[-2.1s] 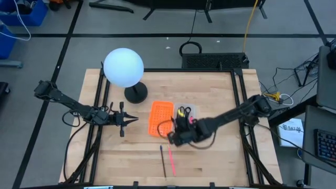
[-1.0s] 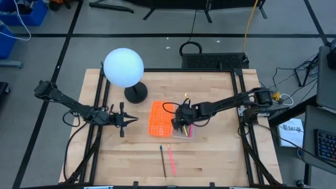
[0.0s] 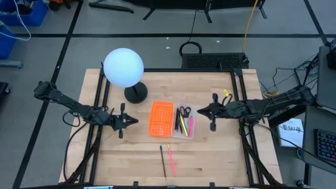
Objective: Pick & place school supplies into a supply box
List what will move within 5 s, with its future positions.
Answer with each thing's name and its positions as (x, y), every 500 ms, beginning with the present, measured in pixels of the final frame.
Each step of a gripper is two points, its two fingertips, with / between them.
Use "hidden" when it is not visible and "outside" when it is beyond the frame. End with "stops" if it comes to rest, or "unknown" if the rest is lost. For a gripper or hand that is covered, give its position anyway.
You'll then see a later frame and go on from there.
robot's left gripper: (139, 121)/(138, 122) (138, 115)/(139, 116) (136, 107)/(137, 108) (136, 106)/(136, 106) (147, 125)/(147, 125) (159, 139)/(160, 139) (163, 139)/(162, 140) (168, 143)/(164, 146) (163, 147)/(157, 149) (164, 147)/(159, 148) (165, 148)/(160, 149)
robot's right gripper: (197, 110)/(197, 110) (207, 107)/(207, 107) (207, 111)/(207, 111) (207, 111)/(207, 111) (208, 112)/(208, 112) (208, 113)/(208, 113) stops

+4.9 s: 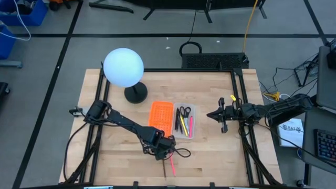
brown paintbrush: (163, 162) (163, 162) (164, 156) (165, 150) (178, 131) (181, 119) (180, 119) (179, 118) stops
robot's left gripper: (165, 148)/(160, 149) (163, 149)/(160, 149) (162, 148)/(161, 148) (166, 136)/(165, 136) (179, 117)/(179, 117) (183, 107)/(183, 107) (180, 107)/(180, 107) (178, 107)/(178, 107) (179, 105)/(177, 105) (182, 102)/(179, 102) (158, 111)/(158, 111)

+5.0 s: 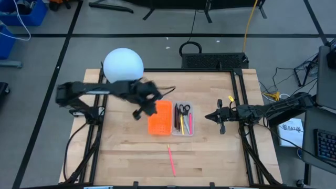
pink paintbrush: (172, 160) (172, 160) (172, 160) (172, 160) (172, 160) (172, 160) (172, 160) (172, 160) (172, 160) (175, 158) (181, 154)
robot's left gripper: (158, 111)/(158, 111) (150, 109)/(150, 109) (144, 110)/(144, 110) (144, 106)/(144, 106) (143, 105)/(144, 106) (144, 109)/(144, 110) stops
robot's right gripper: (205, 116)/(205, 116) (205, 116)/(205, 116) (205, 116)/(205, 116) (196, 122)/(196, 122) (175, 147)/(175, 147) (162, 148)/(163, 147) (166, 144)/(170, 140) (166, 146)/(170, 142) (167, 147)/(171, 143) (168, 148)/(171, 145) (171, 148)/(172, 147)

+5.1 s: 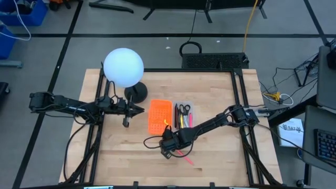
pink paintbrush: (182, 154) (179, 155) (182, 119) (184, 118) (187, 117) (188, 116) (187, 117) stops
robot's right gripper: (170, 148)/(171, 147) (166, 145)/(166, 144) (174, 105)/(174, 105) (177, 103)/(178, 103) (182, 104)/(182, 104) (182, 105)/(184, 104) (181, 104)/(184, 104) (184, 106)/(188, 104) (178, 104)/(182, 101) (188, 100)/(188, 97) (208, 107)/(208, 107)

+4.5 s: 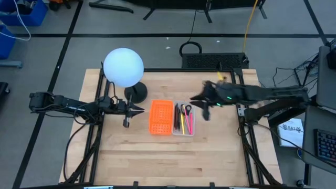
robot's left gripper: (144, 110)/(144, 111) (145, 108)/(145, 108) (126, 105)/(126, 105) (126, 115)/(126, 115) (128, 118)/(128, 118) (130, 120)/(130, 121) stops
robot's right gripper: (188, 100)/(188, 97) (208, 107)/(208, 107) (212, 113)/(212, 113) (216, 112)/(216, 112) (212, 110)/(212, 110) stops

